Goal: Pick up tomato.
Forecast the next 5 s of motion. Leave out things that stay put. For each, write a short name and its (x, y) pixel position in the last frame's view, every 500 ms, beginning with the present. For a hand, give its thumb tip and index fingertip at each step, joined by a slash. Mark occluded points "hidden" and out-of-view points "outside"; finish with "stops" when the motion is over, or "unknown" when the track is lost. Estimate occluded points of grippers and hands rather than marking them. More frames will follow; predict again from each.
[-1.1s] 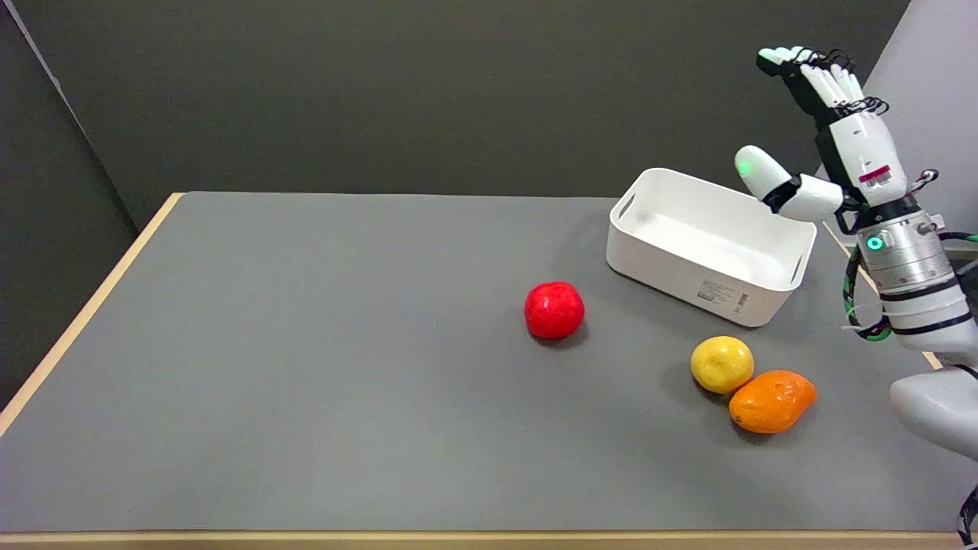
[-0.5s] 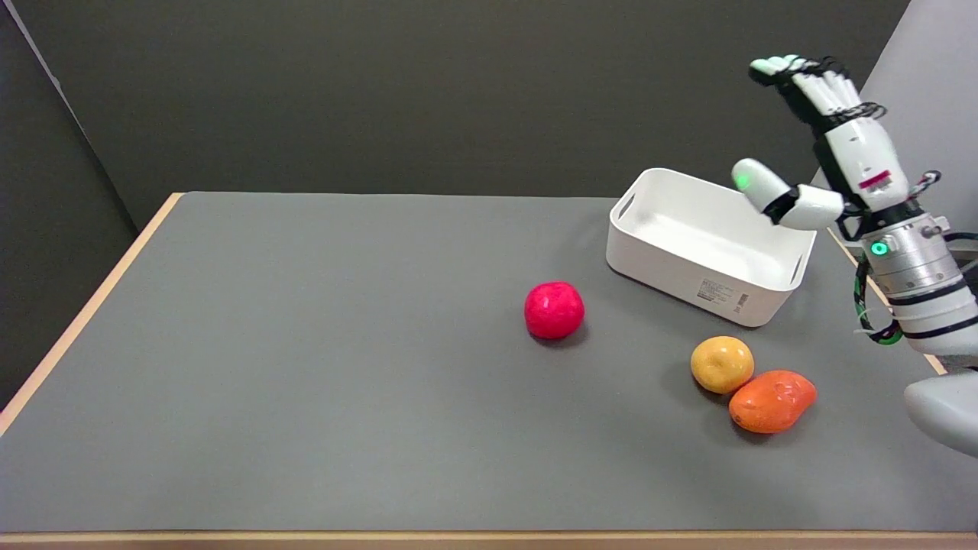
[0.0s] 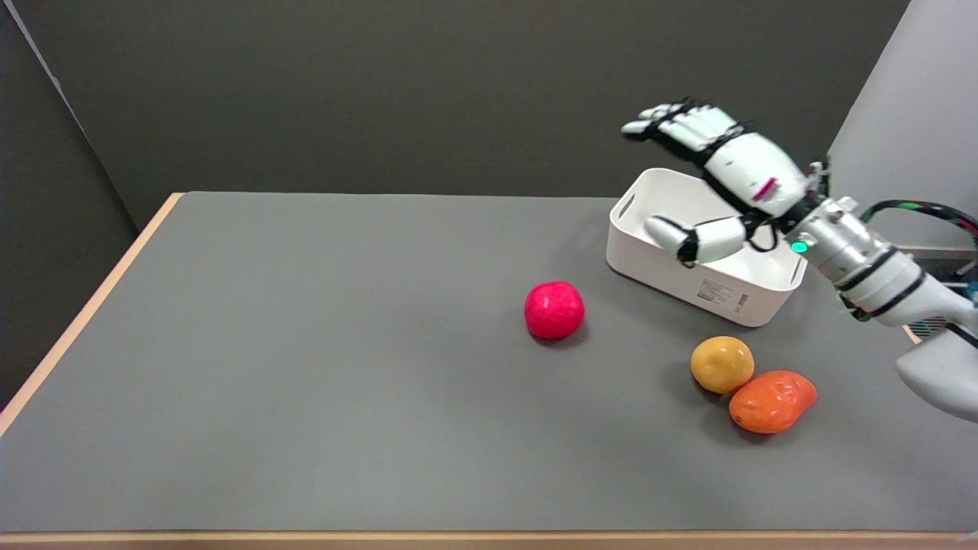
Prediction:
white five-fingered robot hand: (648, 225)/(623, 130) (581, 252)/(552, 168) (539, 260)/(512, 185) (530, 287)/(506, 223) (531, 302)/(509, 241) (531, 317)/(513, 259) (532, 332)/(516, 277) (535, 336)/(520, 281) (536, 342)/(518, 284) (547, 343)/(514, 289) (545, 348)/(521, 297)

